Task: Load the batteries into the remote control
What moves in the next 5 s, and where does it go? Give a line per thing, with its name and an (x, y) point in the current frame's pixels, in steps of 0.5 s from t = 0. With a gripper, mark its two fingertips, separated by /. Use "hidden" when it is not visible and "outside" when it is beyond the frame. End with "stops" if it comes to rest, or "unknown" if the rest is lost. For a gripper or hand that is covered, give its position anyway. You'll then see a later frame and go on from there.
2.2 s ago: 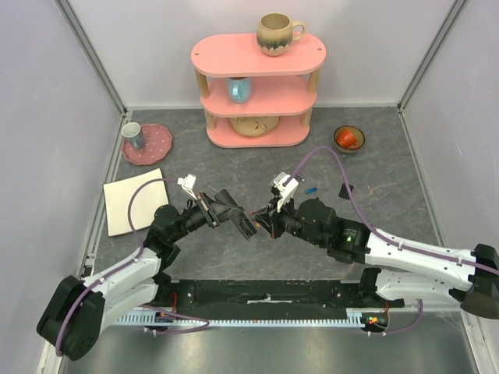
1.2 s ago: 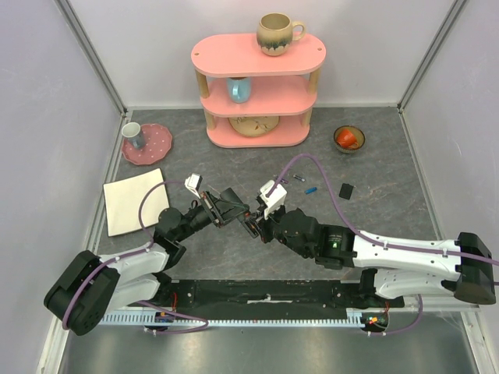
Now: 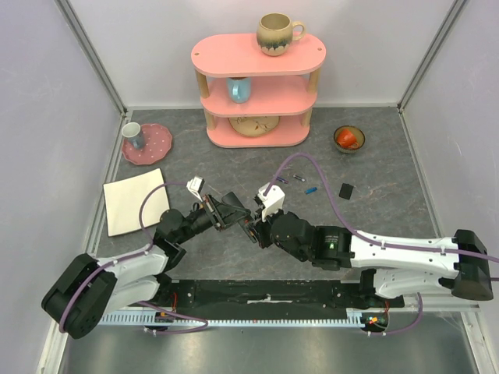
robot's right gripper: (248, 224)/(248, 224) (246, 225)/(246, 225) (248, 226)/(248, 226) (247, 228)/(247, 228) (247, 227)/(247, 227) (249, 225)/(249, 225) (248, 225)/(248, 225) (250, 226)/(250, 226) (255, 224)/(255, 224) (259, 221)/(259, 221) (256, 220)/(256, 220)

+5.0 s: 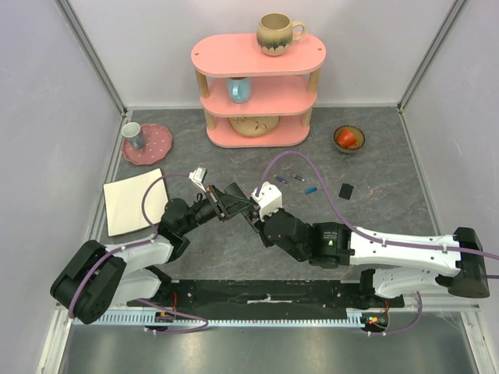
robot's right gripper: (256, 220)/(256, 220) (255, 212)/(255, 212) (253, 214)/(253, 214) (254, 218)/(254, 218) (251, 221)/(251, 221) (248, 223)/(252, 220) (239, 223)/(253, 214) (252, 206)/(272, 197) (253, 213)/(272, 212) (244, 213)/(259, 214) (244, 213)/(258, 215)

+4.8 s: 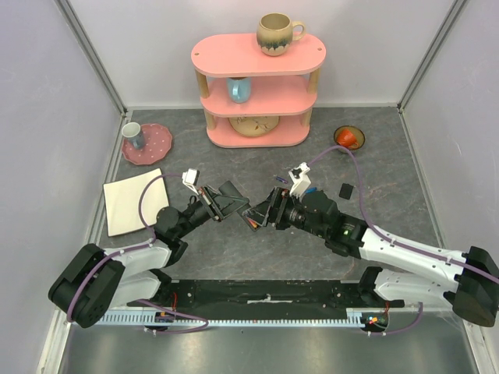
robot's right gripper: (244, 212)/(258, 214) (245, 214)/(258, 216) (245, 213)/(256, 215) (246, 214)/(255, 216) (245, 215)/(253, 217) (247, 216)/(250, 217) (247, 216)/(262, 218) (252, 212)/(266, 207) (250, 225)/(258, 220) stops

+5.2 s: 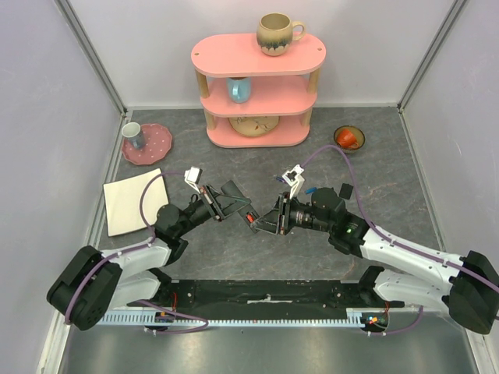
black remote control: (242, 206) (242, 206) (242, 207) (242, 207) (242, 208) (238, 216) (231, 222) (225, 224) stops
red-orange battery: (252, 221) (252, 221) (253, 222) (253, 222) (252, 224) (248, 231) (242, 237) (237, 239) stops
robot's left gripper: (250, 199)/(250, 199) (250, 200)/(250, 200) (250, 200)/(250, 200) (250, 200)/(250, 200) (251, 200)/(251, 199) (248, 207)/(248, 207) (237, 215)/(237, 215) (233, 217)/(233, 217) stops
robot's right gripper: (252, 224)/(254, 222) (251, 225)/(255, 222) (253, 219)/(259, 217) (253, 219)/(256, 218) (252, 220)/(258, 217) (276, 183)/(288, 180) (284, 186)/(300, 185) (277, 182)/(294, 184) (274, 178)/(289, 178) (271, 183)/(285, 182) (271, 186)/(284, 185)

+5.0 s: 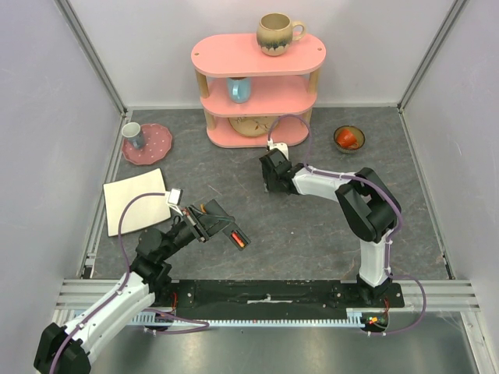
black remote control: (227, 224) (227, 224) (227, 224) (224, 228) (220, 232) stops
red-orange battery: (238, 240) (238, 240) (238, 240) (235, 242) (232, 247) (232, 249) stops
robot's left gripper: (234, 217)/(234, 217) (233, 217)/(233, 217) (233, 217)/(233, 217) (231, 219)/(230, 220) (227, 224)/(227, 224) stops
robot's right gripper: (271, 186)/(284, 185) (278, 181)/(282, 180) (287, 193)/(287, 193) (275, 205)/(275, 205) (283, 211)/(283, 211) (279, 217)/(283, 204) (269, 190)/(289, 183) (273, 203)/(295, 207) (275, 207)/(294, 211) (273, 207)/(290, 210) (275, 208)/(287, 210)

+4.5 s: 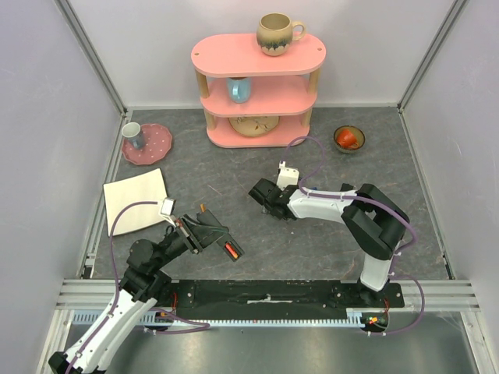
robot's right gripper: (273, 207)/(290, 211) (275, 208)/(287, 210) (277, 208)/(288, 206) (270, 214)/(276, 204) (266, 219)/(273, 204) (269, 193)/(276, 190) (270, 208)/(279, 210) (271, 212)/(279, 214) (271, 213)/(277, 215) (279, 214)/(279, 214) (284, 219)/(292, 216)

